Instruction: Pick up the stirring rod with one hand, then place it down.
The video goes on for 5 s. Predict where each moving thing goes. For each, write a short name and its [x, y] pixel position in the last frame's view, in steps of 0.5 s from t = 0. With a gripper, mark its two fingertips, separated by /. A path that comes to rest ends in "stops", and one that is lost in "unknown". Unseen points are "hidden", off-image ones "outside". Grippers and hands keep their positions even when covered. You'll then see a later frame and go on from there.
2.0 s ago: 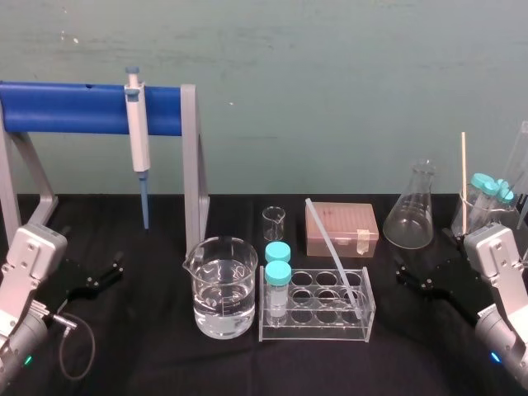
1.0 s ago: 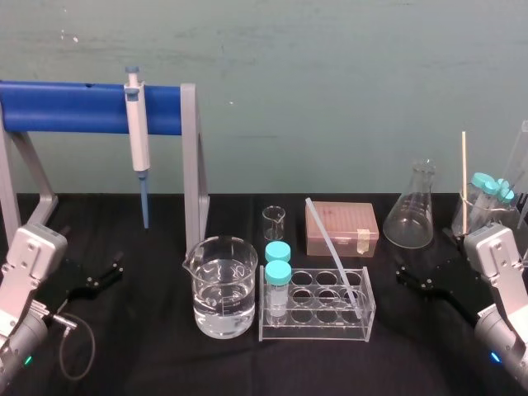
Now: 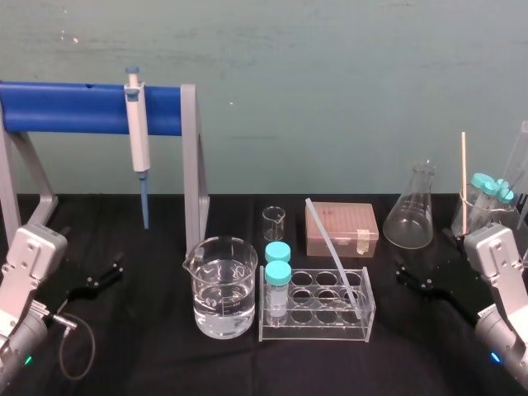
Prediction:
robot's right gripper: [396, 255]/[441, 232] [396, 255]/[441, 232] [388, 241]/[433, 213] [347, 225]/[388, 189] [312, 222]/[349, 185] [298, 225]/[331, 193] [298, 232]/[329, 204] [301, 231]/[332, 204] [302, 229]/[329, 205] [310, 223]/[322, 211] [317, 219]/[320, 217]

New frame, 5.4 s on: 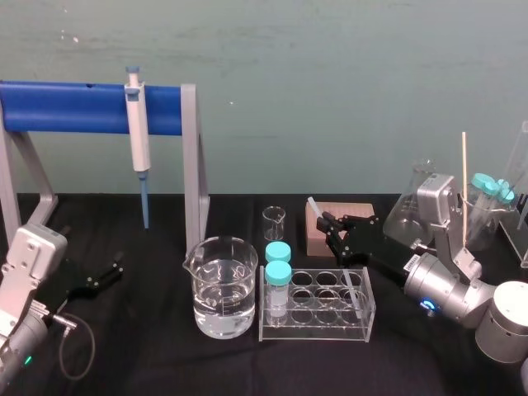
translucent white stirring rod: [337, 257] [344, 229] [356, 192] [376, 200] [384, 206] [385, 209] stops
robot's right gripper: [318, 219]/[320, 217] [326, 192]/[329, 189] [341, 157]/[344, 154] [370, 161]/[374, 158] [376, 175]/[380, 173] stops

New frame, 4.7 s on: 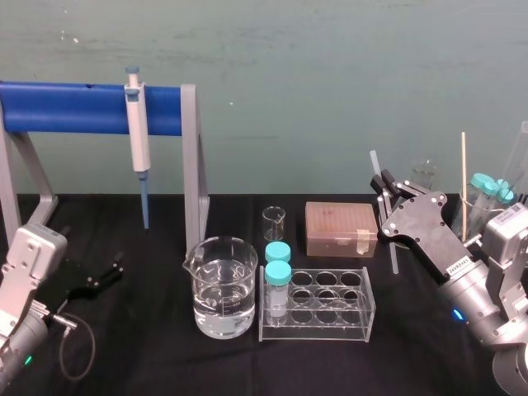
translucent white stirring rod: [386, 212] [386, 212] [386, 212] [386, 212] [380, 213] [360, 214] [341, 217] [336, 225] [339, 233] [342, 241] [342, 249]
robot's right gripper: [375, 175]/[379, 173] [375, 175]/[379, 173] [375, 175]/[379, 173] [375, 175]/[379, 173] [368, 178]/[372, 176] [344, 181]/[348, 178] [324, 185]/[328, 182] [321, 193]/[325, 190] [328, 205]/[331, 203] [328, 211]/[331, 209] [329, 211]/[332, 208]

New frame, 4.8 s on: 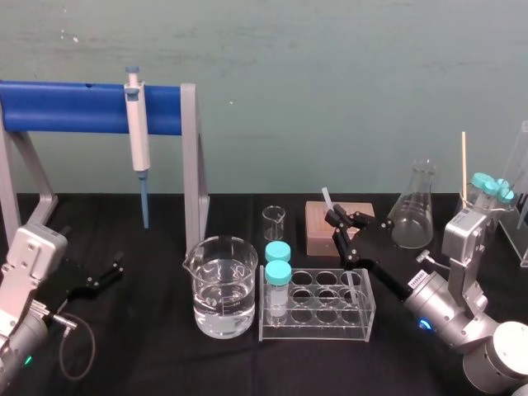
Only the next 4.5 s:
translucent white stirring rod: [343, 246] [339, 254] [336, 259] stops
robot's right gripper: [329, 211]/[331, 209] [324, 212]/[333, 204] [314, 217]/[340, 197] [310, 222]/[346, 194] [316, 213]/[354, 185] [359, 194]/[404, 175] [392, 229]/[435, 223] stops

